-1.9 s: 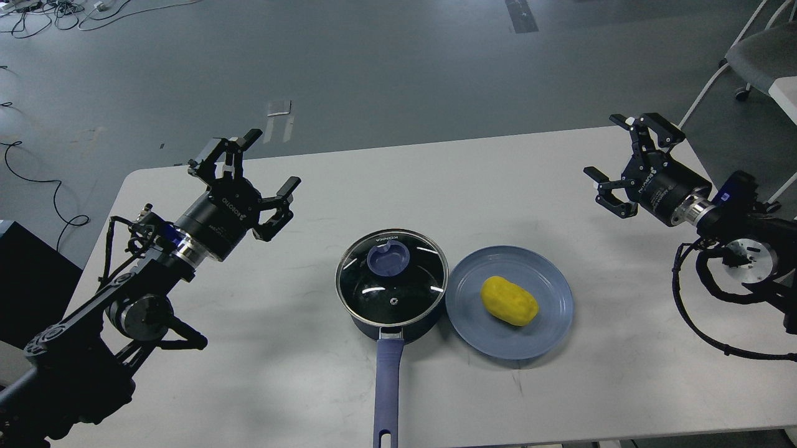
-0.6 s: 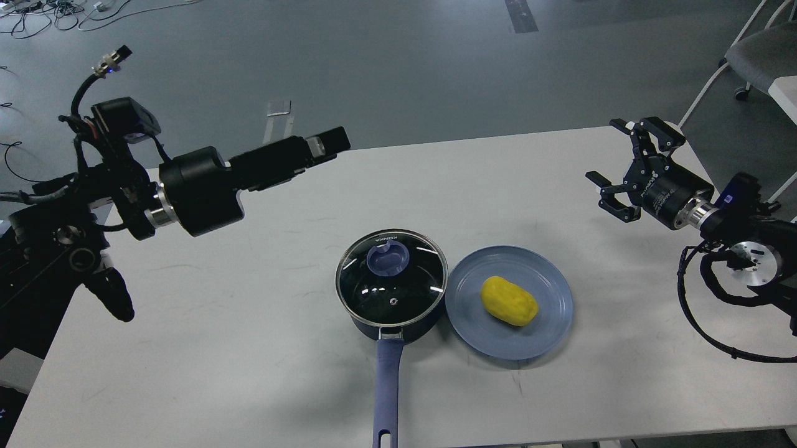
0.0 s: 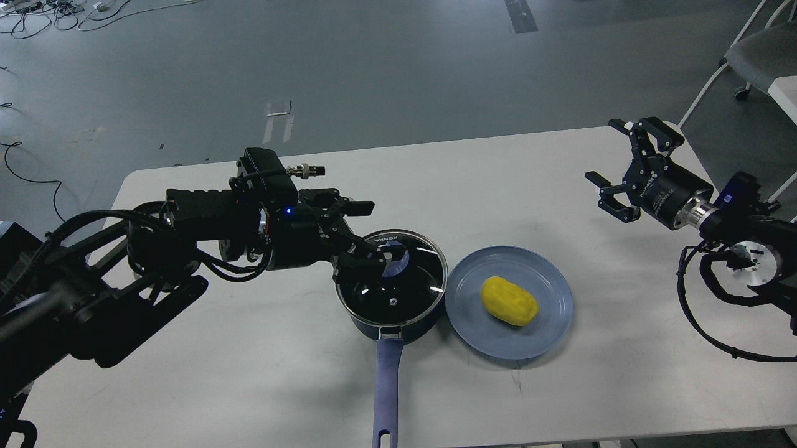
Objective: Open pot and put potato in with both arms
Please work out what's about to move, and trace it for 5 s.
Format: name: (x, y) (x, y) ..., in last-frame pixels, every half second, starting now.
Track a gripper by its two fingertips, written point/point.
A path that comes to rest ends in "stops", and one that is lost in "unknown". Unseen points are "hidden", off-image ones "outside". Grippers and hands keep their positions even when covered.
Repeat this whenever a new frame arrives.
glass lid with blue knob: (391, 277) (391, 277) (391, 277) (392, 273) (342, 247) (258, 267) (237, 297) (244, 309) stops
robot's left gripper: (406, 249)/(377, 208) (410, 272)/(382, 234) (412, 276)/(387, 241) (412, 265)/(399, 248) (378, 238)/(366, 220) (270, 251)/(256, 236) (250, 287)/(233, 275) (262, 299)/(241, 286) (264, 290)/(231, 277) (229, 108)/(233, 148) (201, 53)/(240, 103)
robot's right gripper: (616, 120)/(591, 169) (620, 120)/(595, 168) (619, 121)/(595, 170) (619, 124)/(595, 172) (619, 124)/(595, 172) (615, 125)/(591, 173) (618, 127)/(595, 175) (619, 130)/(595, 178) (623, 129)/(599, 176) (629, 124)/(605, 173) (598, 136)/(596, 183)

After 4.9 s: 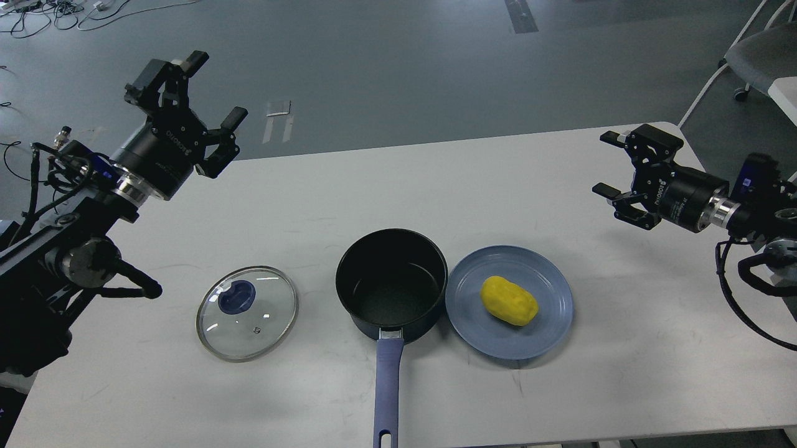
yellow potato: (509, 301) (509, 301) (509, 301) (509, 301) (509, 301) (511, 293) (486, 266) (439, 241) (418, 249) (412, 247) (412, 254)
robot's left gripper: (194, 45)/(235, 96) (215, 56)/(254, 105) (205, 48)/(246, 98) (204, 48)/(246, 98) (203, 47)/(245, 97) (202, 45)/(244, 95) (203, 44)/(246, 95) (193, 38)/(237, 89) stops
robot's right gripper: (610, 133)/(598, 181) (543, 181)/(576, 188) (523, 302)/(551, 271) (507, 308)/(531, 270) (502, 317)/(524, 281) (501, 306)/(505, 300) (498, 243)/(503, 236) (426, 247)/(432, 241) (410, 253)/(416, 247) (402, 247)/(409, 242) (397, 258)/(418, 247)

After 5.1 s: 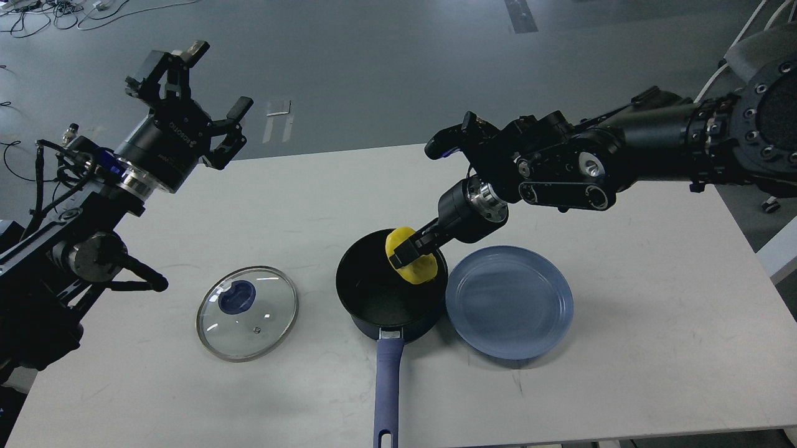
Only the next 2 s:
yellow potato: (412, 255) (387, 268) (383, 285) (378, 303) (376, 309)
robot's left gripper: (197, 38)/(241, 89) (195, 37)/(240, 88) (194, 37)/(239, 88) (198, 37)/(243, 88) (227, 77)/(267, 125)
robot's right gripper: (395, 260)/(419, 247) (391, 261)/(425, 243) (373, 242)/(409, 226) (443, 89)/(462, 126) (568, 68)/(542, 121)

